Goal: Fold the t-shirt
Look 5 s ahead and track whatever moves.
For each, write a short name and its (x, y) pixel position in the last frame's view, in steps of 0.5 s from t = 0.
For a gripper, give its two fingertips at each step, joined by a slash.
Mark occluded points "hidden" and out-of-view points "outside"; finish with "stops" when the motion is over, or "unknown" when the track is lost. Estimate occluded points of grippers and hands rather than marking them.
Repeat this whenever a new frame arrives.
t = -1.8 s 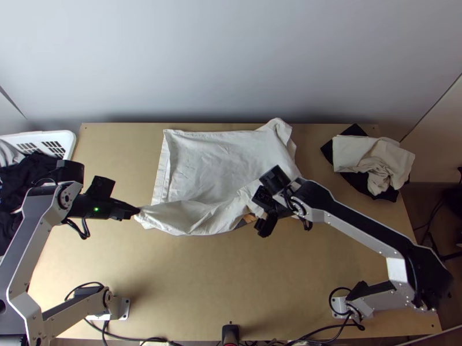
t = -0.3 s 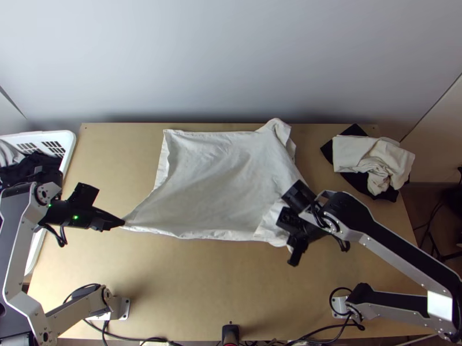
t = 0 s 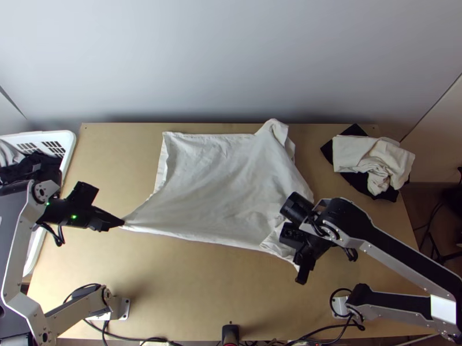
white t-shirt with orange lettering: (228, 193) (235, 216) (237, 220) (237, 220) (237, 220) (237, 220) (237, 220) (237, 220) (235, 217) (233, 212) (231, 207)
robot's left gripper: (124, 224)/(124, 224) (145, 259)/(145, 259) (146, 270)/(153, 280) (144, 196)/(160, 200) (152, 151)/(169, 151) (156, 148)/(172, 148) (164, 153)/(174, 153) (171, 152)/(171, 152) (172, 143)/(172, 143) (171, 139)/(171, 139) (150, 130)/(150, 130)
robot's right gripper: (297, 267)/(297, 265) (305, 299)/(305, 297) (297, 315)/(301, 289) (275, 255)/(288, 232) (276, 223)/(294, 206) (275, 205)/(294, 190) (273, 184)/(292, 172) (265, 152)/(284, 141) (253, 145)/(269, 136) (262, 138)/(263, 137) (285, 119)/(285, 119)

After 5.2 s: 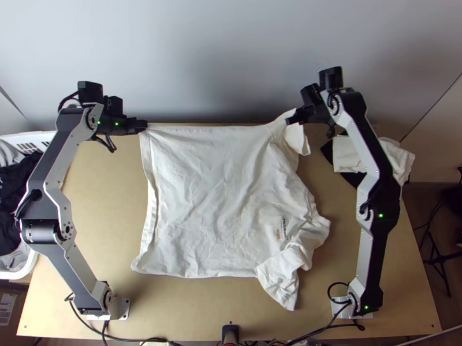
robot's left gripper: (143, 129)/(143, 129) (138, 132)/(138, 132) (140, 135)/(140, 135) (143, 138)/(143, 138) (147, 139)/(147, 139) (150, 141)/(150, 141) (151, 138)/(151, 138) (151, 137)/(151, 137) (150, 133)/(150, 133) (146, 131)/(146, 131) (147, 127)/(147, 127)
robot's right gripper: (294, 117)/(294, 116) (293, 116)/(293, 116) (284, 112)/(284, 112) (281, 127)/(291, 121) (284, 141)/(304, 133) (277, 152)/(294, 143) (283, 141)/(284, 140) (293, 125)/(294, 125) (305, 111)/(305, 111) (301, 104)/(301, 104) (306, 103)/(306, 103)

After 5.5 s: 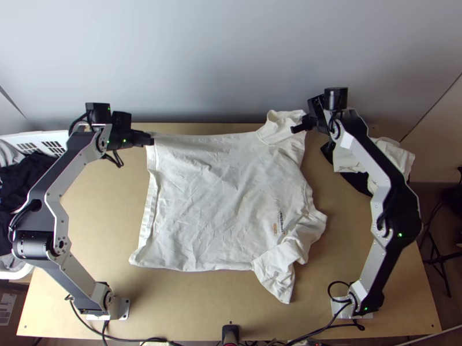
white t-shirt with orange lettering: (230, 203) (230, 205) (231, 208) (232, 211) (232, 214) (232, 216) (232, 217) (232, 220) stops
robot's left gripper: (148, 137)/(148, 137) (147, 146)/(147, 146) (146, 153)/(146, 153) (144, 163)/(144, 163) (144, 175)/(144, 175) (143, 184)/(143, 184) (145, 193)/(145, 193) (142, 199)/(142, 199) (140, 203)/(140, 203) (147, 211)/(147, 211) (144, 214)/(144, 214)
robot's right gripper: (304, 116)/(305, 116) (309, 131)/(309, 131) (311, 148)/(311, 148) (313, 165)/(313, 165) (315, 180)/(315, 180) (316, 198)/(316, 198) (315, 211)/(315, 211) (319, 220)/(319, 220) (320, 228)/(320, 228) (319, 231)/(319, 231) (324, 227)/(324, 227)

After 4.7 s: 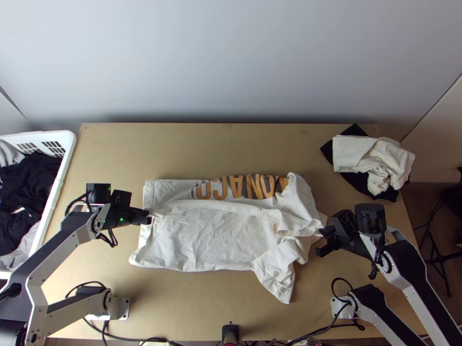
robot's left gripper: (147, 214)/(147, 214) (141, 212)/(141, 212) (146, 218)/(151, 219) (130, 228)/(149, 233) (129, 254)/(145, 261) (141, 257)/(141, 257) (142, 252)/(142, 252) (142, 249)/(142, 249) (141, 249)/(141, 249) (141, 246)/(141, 246) (138, 242)/(138, 242)
robot's right gripper: (319, 230)/(320, 230) (329, 224)/(329, 224) (325, 225)/(334, 220) (319, 218)/(344, 206) (305, 226)/(327, 209) (300, 256)/(317, 233) (292, 290)/(298, 260) (271, 296)/(271, 265) (264, 292)/(265, 264) (267, 273)/(267, 271) (280, 252)/(281, 252)

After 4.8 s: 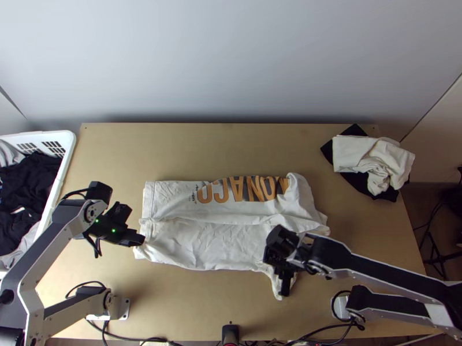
white t-shirt with orange lettering: (233, 222) (232, 217) (233, 210) (234, 206) (235, 204) stops
robot's left gripper: (140, 245)/(140, 245) (136, 237)/(136, 237) (135, 222)/(135, 222) (135, 202)/(135, 202) (138, 187)/(138, 187) (140, 184)/(140, 184) (142, 177)/(142, 177) (144, 173)/(144, 173) (149, 182)/(149, 182) (137, 180)/(155, 182) (128, 191)/(149, 192)
robot's right gripper: (273, 266)/(273, 265) (297, 231)/(297, 230) (309, 209)/(310, 208) (309, 189)/(310, 188) (307, 172)/(307, 172) (301, 160)/(301, 160) (304, 159)/(304, 159) (304, 170)/(304, 170) (300, 180)/(300, 180) (294, 179)/(312, 165) (287, 173)/(308, 156)

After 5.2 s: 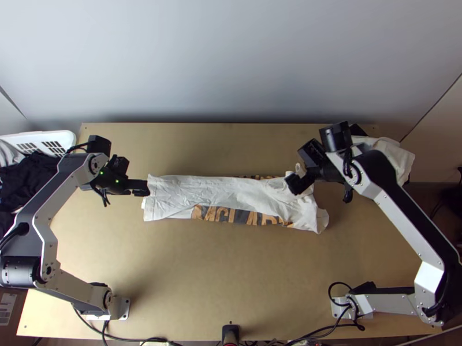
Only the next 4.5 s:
white t-shirt with orange lettering: (236, 200) (236, 200) (236, 200) (236, 200) (237, 198) (238, 195) (245, 194) (255, 195) (266, 196) (272, 196)
robot's left gripper: (129, 194)/(149, 195) (136, 198)/(155, 199) (142, 200)/(161, 201) (155, 202)/(159, 202) (161, 191)/(162, 191) (168, 174)/(170, 175) (186, 170)/(188, 170) (213, 168)/(215, 168) (249, 167)/(251, 168) (277, 177)/(279, 177)
robot's right gripper: (284, 181)/(305, 163) (275, 201)/(294, 182) (275, 207)/(292, 187) (276, 209)/(293, 190) (274, 214)/(290, 198) (274, 218)/(290, 203) (275, 215)/(292, 200) (297, 197)/(318, 182) (317, 196)/(342, 182) (323, 198)/(349, 185)

